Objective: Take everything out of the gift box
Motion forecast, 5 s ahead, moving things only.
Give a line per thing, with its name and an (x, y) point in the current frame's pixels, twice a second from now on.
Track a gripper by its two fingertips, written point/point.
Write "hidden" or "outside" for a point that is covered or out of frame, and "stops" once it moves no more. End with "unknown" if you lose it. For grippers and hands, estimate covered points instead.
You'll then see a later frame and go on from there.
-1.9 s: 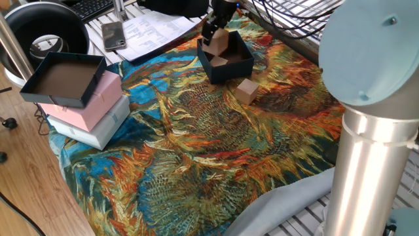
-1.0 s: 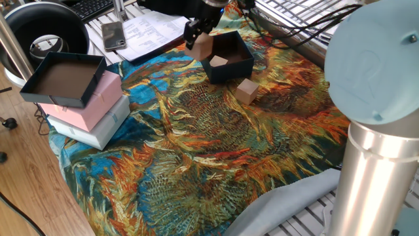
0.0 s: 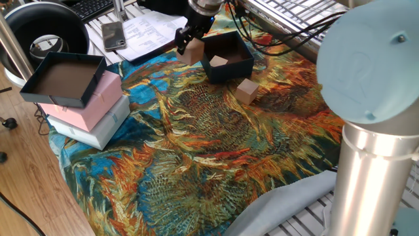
wooden cube: (190, 52) (193, 57) (193, 61) (191, 62) stops
gripper: (181, 52)/(192, 46) (184, 56)/(193, 50) (186, 61)/(195, 55) (182, 62)/(193, 55) (179, 63)/(192, 54) (179, 63)/(195, 52) (179, 61)/(195, 48) (183, 59)/(196, 48) (196, 52)/(207, 42) (208, 50)/(217, 41) (216, 53)/(224, 43)

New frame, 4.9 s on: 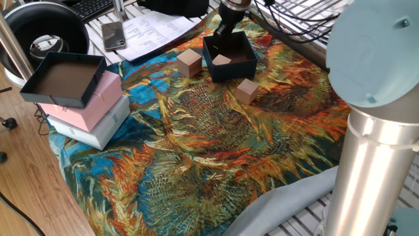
wooden cube: (221, 66) (221, 66) (221, 66) (222, 66) (223, 66) (227, 58) (224, 52) (217, 52) (211, 57) (205, 64) (201, 66)
gripper: (215, 51)/(223, 42) (218, 57)/(226, 47) (216, 63)/(225, 53) (214, 65)/(223, 56) (215, 67)/(222, 58) (218, 64)/(224, 57) (220, 51)/(227, 46) (211, 49)/(219, 46) (205, 53)/(213, 50) (201, 61)/(209, 58) (196, 64)/(203, 62)

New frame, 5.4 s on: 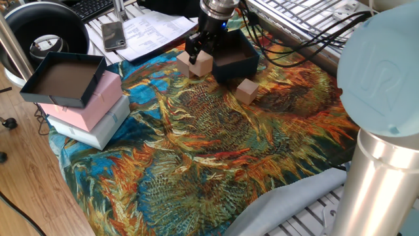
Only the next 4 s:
wooden cube: (201, 64) (206, 64) (211, 66) (218, 69) (216, 71) (206, 74) (202, 75) stops
dark blue gift box: (230, 56) (230, 55) (231, 54) (234, 52) (233, 52) (241, 43) (245, 39) stops
gripper: (194, 62)/(201, 60) (198, 61)/(204, 59) (206, 65)/(212, 62) (212, 68)/(218, 64) (214, 69)/(222, 63) (205, 61)/(218, 51) (207, 55)/(218, 47) (214, 50)/(216, 49) (218, 49)/(219, 48)

